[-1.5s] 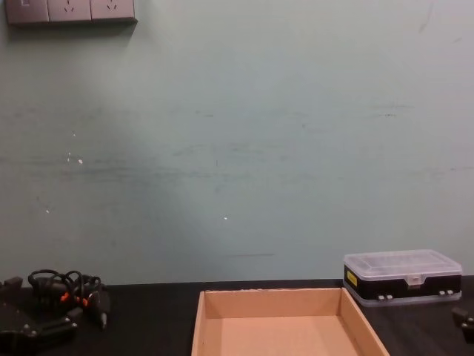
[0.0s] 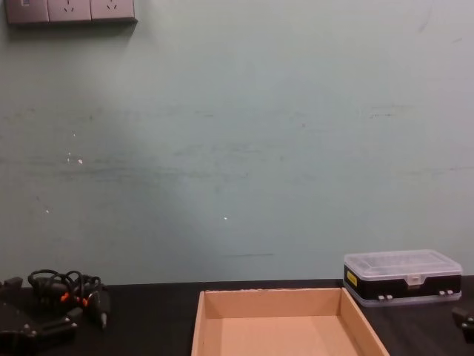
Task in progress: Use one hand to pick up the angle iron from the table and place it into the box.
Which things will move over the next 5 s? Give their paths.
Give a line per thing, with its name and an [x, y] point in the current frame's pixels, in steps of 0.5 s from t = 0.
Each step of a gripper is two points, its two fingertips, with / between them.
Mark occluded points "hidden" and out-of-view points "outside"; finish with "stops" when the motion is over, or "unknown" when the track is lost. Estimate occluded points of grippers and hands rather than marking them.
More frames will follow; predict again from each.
robot's right gripper: [459, 317]/outside [473, 291]/outside outside outside outside outside outside outside outside outside outside

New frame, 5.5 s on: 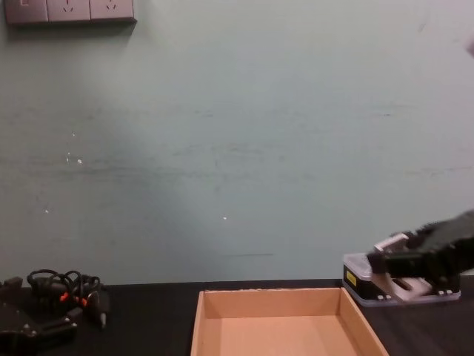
silver angle bracket: [398, 271] [355, 288] [339, 332] [327, 340] [324, 343] stops
robot's right gripper: [374, 261]/[393, 244] [334, 282]/[351, 266] [318, 327]/[335, 312] [314, 336]/[340, 313] [317, 296]/[355, 265] [376, 296]/[397, 252] outside/[416, 295] outside outside outside outside

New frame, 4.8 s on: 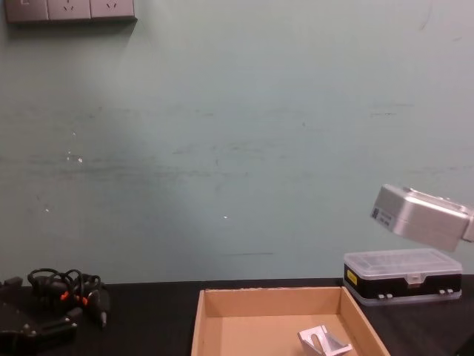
silver angle bracket: hidden hidden hidden hidden [286, 249] [261, 273] [261, 320] [269, 341] hidden [286, 353] [286, 353]
robot's right gripper: outside outside outside outside [293, 243]/[301, 225] [262, 270]/[273, 254] [264, 324]/[275, 307] [274, 349]/[284, 330] [275, 352]/[290, 325] [283, 311]/[309, 275] [304, 283]/[331, 245]

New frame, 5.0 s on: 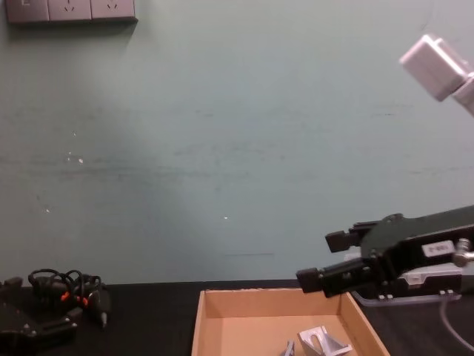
silver angle bracket: hidden hidden hidden hidden hidden hidden hidden hidden [281, 277] [277, 280] [272, 285]
robot's right gripper: [304, 283]/[331, 245] outside/[335, 303] outside outside outside outside outside outside [277, 308]/[290, 282] [289, 226]/[307, 209] [271, 257]/[288, 241]

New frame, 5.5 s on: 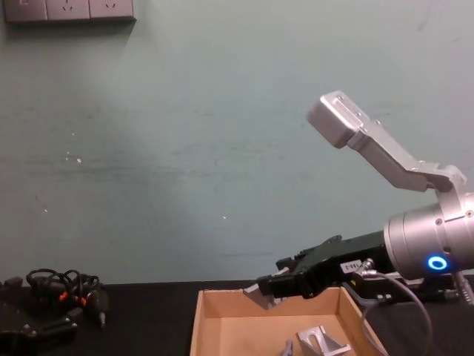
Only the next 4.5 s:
silver angle bracket: [267, 290] [274, 301] [279, 313] [277, 330] [275, 343] stops
robot's right gripper: [263, 286]/[279, 271] [274, 300]/[289, 284] [275, 309]/[290, 293] [271, 315]/[285, 299] [264, 324]/[288, 297] [270, 306]/[303, 273] [311, 256]/[349, 222] [405, 250]/[453, 216] [428, 260]/outside [425, 259]/outside

